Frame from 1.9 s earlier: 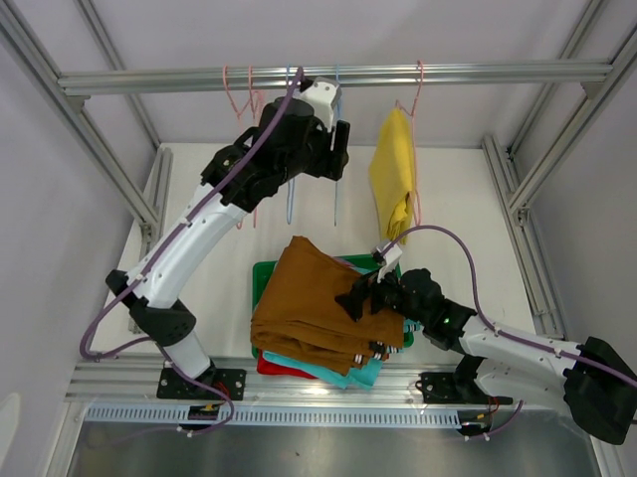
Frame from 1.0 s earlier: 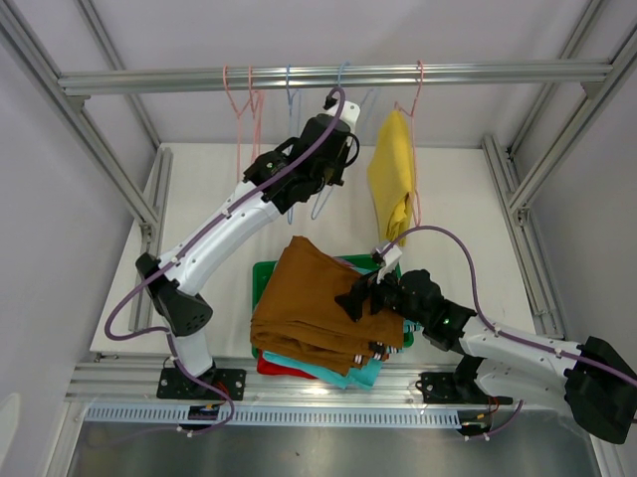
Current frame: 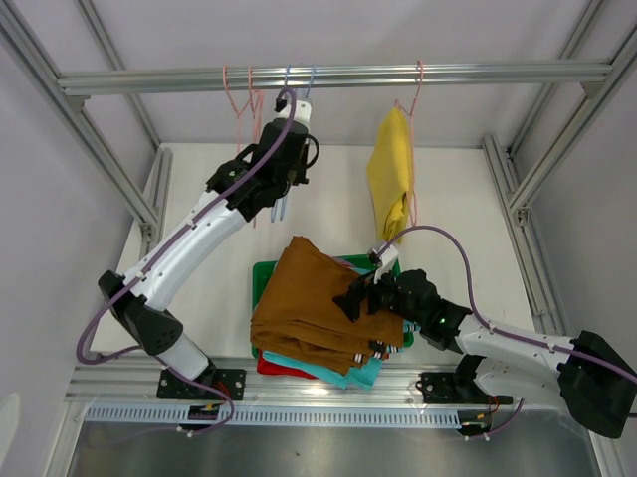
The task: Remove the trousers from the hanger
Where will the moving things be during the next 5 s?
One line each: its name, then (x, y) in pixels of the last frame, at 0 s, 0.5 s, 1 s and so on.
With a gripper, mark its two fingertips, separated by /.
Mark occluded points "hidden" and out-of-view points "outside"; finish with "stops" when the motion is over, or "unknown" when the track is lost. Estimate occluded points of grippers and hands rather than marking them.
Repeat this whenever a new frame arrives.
yellow trousers: (390, 174) (390, 173) (390, 172) (392, 172) (391, 173) (392, 176) (393, 178) (391, 179) (393, 173) (422, 160) (428, 170)
blue wire hanger: (297, 147) (275, 148) (254, 148) (270, 150) stops
blue wire hanger: (281, 148) (264, 147) (247, 145) (265, 148) stops
left gripper: (300, 184)/(308, 181) (280, 185)/(288, 181) (260, 186)/(269, 182) (265, 205)/(274, 201) (274, 215)/(281, 198) (322, 200)/(333, 176) (385, 173)/(402, 148) (412, 167)/(431, 146) (434, 159)/(440, 152) (433, 154)/(435, 151) (426, 152)/(428, 148)
right gripper: (332, 298)/(353, 321) (331, 298)/(352, 320) (329, 297)/(350, 320) (329, 297)/(350, 320) (328, 298)/(348, 321) (327, 301)/(346, 324) (329, 309)/(350, 331) (335, 318)/(362, 340) (331, 323)/(358, 344) (327, 323)/(355, 343) (325, 326)/(354, 345)

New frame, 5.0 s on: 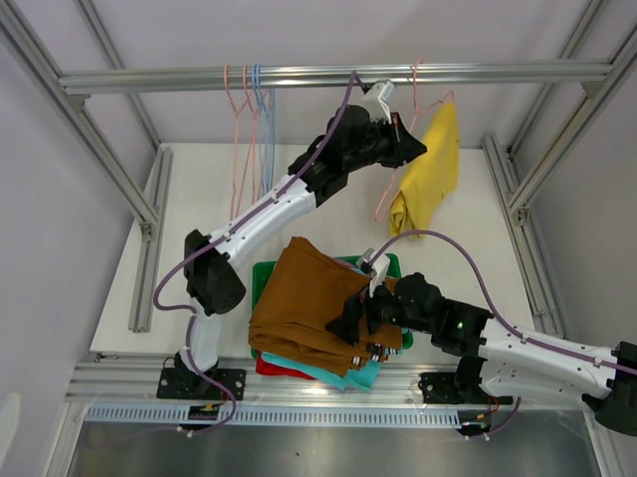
yellow trousers: (428, 171) (386, 153) (391, 157) (366, 164) (314, 181) (303, 195) (293, 199) (291, 202) (292, 202) (296, 200) (298, 199)
pink wire hanger: (413, 146) (392, 137) (385, 133) (351, 138) (302, 168) (283, 193) (273, 203) (272, 205) (274, 206) stops
left gripper: (425, 152)/(427, 148) (411, 137)/(413, 133) (400, 130)/(402, 126) (364, 137)/(366, 134) (309, 192)/(312, 188) (295, 218)/(299, 215) (286, 225)/(290, 223) stops
right gripper: (324, 326)/(354, 345) (322, 328)/(352, 347) (321, 333)/(352, 350) (320, 335)/(355, 352) (332, 300)/(362, 328) (309, 268)/(324, 297) (291, 236)/(303, 266) (284, 236)/(294, 265) (282, 234)/(289, 262) (288, 226)/(296, 254) (291, 221)/(302, 247)

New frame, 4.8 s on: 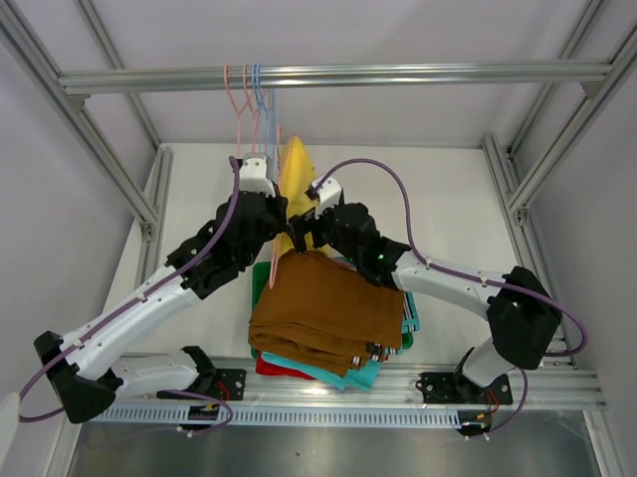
yellow trousers: (298, 200) (298, 198) (299, 199) (298, 201) (296, 202) (311, 202) (318, 205) (317, 210) stops
pink wire hanger: (278, 207) (280, 207) (280, 207) (279, 208) (278, 209) (291, 205) (294, 206) (289, 209) stops
right gripper: (291, 223)/(301, 252) (291, 219)/(303, 242) (291, 217)/(305, 234) (290, 218)/(303, 232) (291, 219)/(301, 233) (307, 207)/(313, 215) (314, 206)/(319, 213) (304, 216)/(317, 232) (295, 227)/(312, 248) (291, 235)/(309, 256) (291, 236)/(310, 257)

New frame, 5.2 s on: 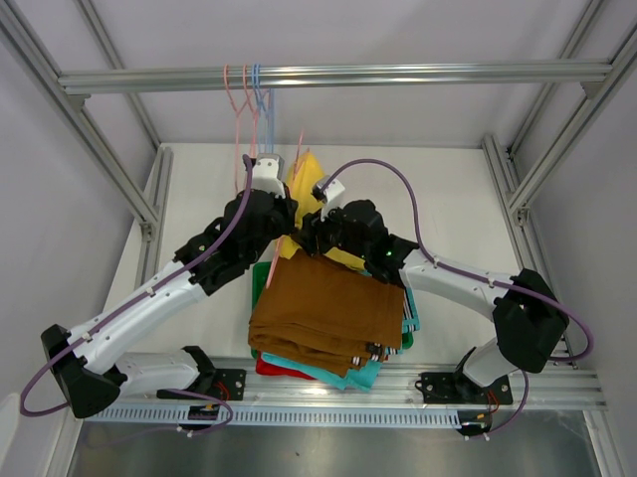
yellow trousers: (316, 213) (315, 213) (311, 212) (315, 213) (326, 205) (348, 201) (382, 206) (431, 203) (453, 207) (448, 231) (435, 261)
pink wire hanger: (286, 211) (286, 211) (285, 211) (287, 211) (297, 205) (307, 200) (320, 204) (336, 213) (359, 231) (350, 223) (330, 206)
left gripper: (293, 232)/(297, 229) (293, 232)/(297, 229) (292, 233)/(296, 230) (294, 233)/(298, 230) (296, 230)/(300, 227) (297, 228)/(301, 225) (302, 230)/(306, 227) (320, 244)/(324, 241) (348, 258)/(352, 255) (338, 251)/(342, 248) (313, 235)/(317, 232)
right gripper: (292, 235)/(312, 255) (294, 231)/(311, 250) (295, 230)/(309, 247) (299, 227)/(308, 236) (328, 204)/(332, 211) (364, 177)/(368, 183) (409, 173)/(413, 179) (460, 173)/(463, 180) (480, 171)/(482, 178) (466, 191)/(468, 198) (440, 218)/(442, 226)

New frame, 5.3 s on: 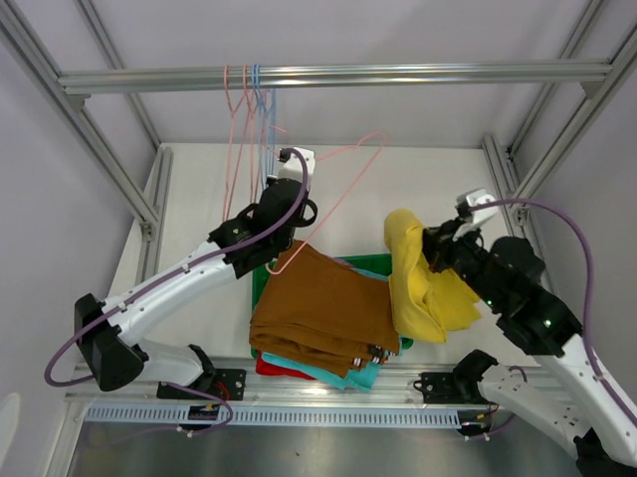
yellow trousers: (426, 281) (395, 291) (364, 300) (349, 305) stops
pink wire hanger: (316, 195) (312, 190) (308, 186) (307, 185) (309, 187) (310, 189) (315, 190) (319, 192) (324, 192) (327, 188) (321, 196)
right gripper: (422, 236)/(424, 244) (356, 276)/(368, 290) (291, 316)/(312, 336) (265, 340)/(293, 361) (298, 326)/(320, 349) (317, 301)/(337, 330) (328, 250)/(348, 284) (334, 210)/(354, 246) (334, 199)/(353, 232) (339, 195)/(357, 228) (327, 200)/(353, 225)

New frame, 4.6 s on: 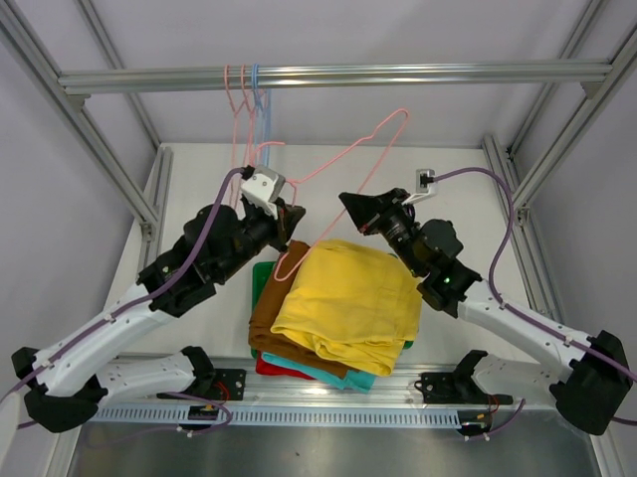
pink wire hanger: (326, 189) (321, 198) (310, 196) (310, 197) (310, 202) (307, 207) (297, 209) (292, 194) (303, 159) (310, 146) (312, 145)
left gripper: (303, 214)/(306, 210) (308, 226)/(309, 223) (310, 228)/(313, 224) (317, 228)/(319, 224) (323, 231)/(325, 227) (315, 224)/(317, 220) (306, 212)/(308, 208) (304, 190)/(306, 186) (313, 155)/(316, 151) (320, 142)/(321, 138) (321, 142)/(324, 137)
right gripper: (339, 195)/(357, 228) (325, 201)/(352, 225) (306, 190)/(330, 206) (297, 189)/(323, 202) (292, 187)/(320, 199) (299, 182)/(315, 194) (308, 184)/(316, 196) (350, 227)/(358, 227) (374, 260)/(379, 257) (381, 269)/(386, 266) (381, 272)/(386, 269)

